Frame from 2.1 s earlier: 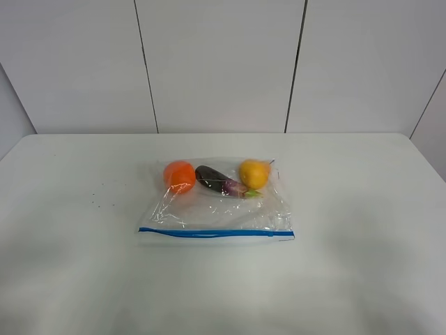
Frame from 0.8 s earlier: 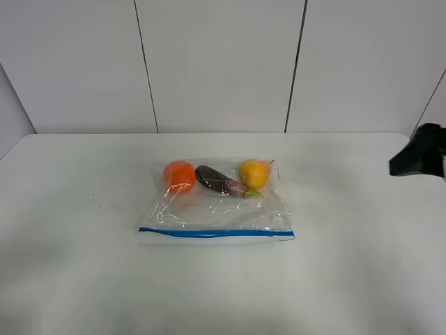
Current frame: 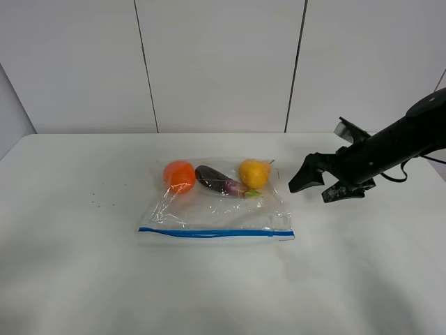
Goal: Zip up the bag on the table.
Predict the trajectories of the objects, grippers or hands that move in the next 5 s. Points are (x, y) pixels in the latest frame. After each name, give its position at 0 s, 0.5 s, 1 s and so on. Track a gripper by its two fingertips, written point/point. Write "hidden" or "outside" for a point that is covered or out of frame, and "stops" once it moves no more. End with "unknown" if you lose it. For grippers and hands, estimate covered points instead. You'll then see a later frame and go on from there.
clear zip bag with blue zipper holding produce: (217, 200) (217, 200) (217, 200) (215, 198) (215, 198) (211, 193) (210, 188) (210, 182) (209, 170) stops
right gripper: (291, 191)/(324, 201) (278, 200)/(305, 209) (265, 209)/(285, 217) (261, 214)/(280, 220) (259, 219)/(274, 226) (265, 225)/(270, 228) (265, 217)/(269, 221) (264, 205)/(267, 210) (260, 182)/(263, 188) (261, 178)/(263, 184) (261, 178)/(263, 184)

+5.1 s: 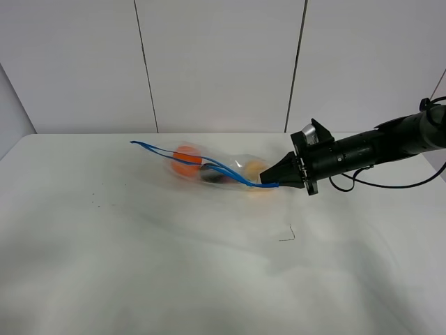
left gripper: outside outside outside (96, 140)/(65, 149) (175, 174)/(147, 191) (239, 173)/(216, 199) (259, 168)/(240, 196) (265, 175)/(248, 200) (264, 176)/(250, 198) (260, 177)/(251, 194) (259, 181)/(254, 191)

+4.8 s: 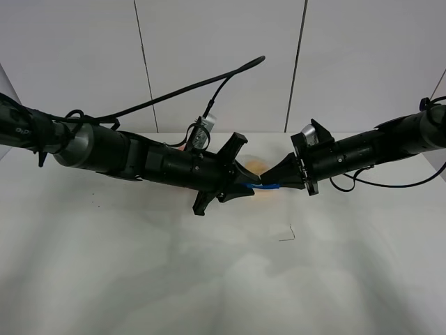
left gripper: (260, 181)/(254, 193) (258, 181)/(254, 189) (249, 176)/(247, 182) (214, 153)/(213, 158) (175, 136)/(175, 141) (150, 129)/(150, 134) (143, 128)/(143, 133) (141, 129)/(141, 134) (136, 123)/(135, 138) (128, 111)/(126, 144) (109, 131)/(90, 147)
right gripper: (261, 179)/(263, 186) (260, 178)/(263, 185) (259, 176)/(262, 183) (258, 174)/(261, 180) (257, 171)/(259, 178) (256, 171)/(259, 178) (256, 172)/(259, 179) (256, 172)/(259, 179) (257, 174)/(260, 181) (259, 178)/(261, 184) (259, 178)/(261, 185)

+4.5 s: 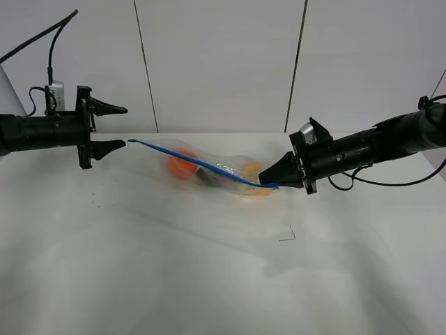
clear zip bag with blue zipper holding produce: (209, 168) (209, 169) (209, 169) (209, 169) (209, 170) (208, 170) (208, 171) (208, 171) (207, 179) (204, 200) (202, 212)
left gripper: (128, 110)/(125, 144) (108, 132)/(88, 147) (89, 154)/(52, 151) outside outside outside outside outside outside outside outside
right gripper: (259, 178)/(261, 184) (259, 178)/(261, 185) (259, 179)/(261, 185) (259, 179)/(262, 185) (260, 180)/(262, 186) (260, 180)/(262, 186) (260, 181)/(262, 187) (260, 181)/(263, 188) (266, 178)/(275, 185) (283, 170)/(306, 178) (312, 164)/(349, 169)

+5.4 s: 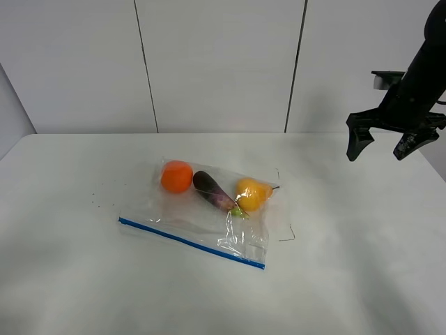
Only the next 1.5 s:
right gripper: (351, 161)/(399, 159) (381, 163)/(439, 161) (424, 271)/(445, 279) outside

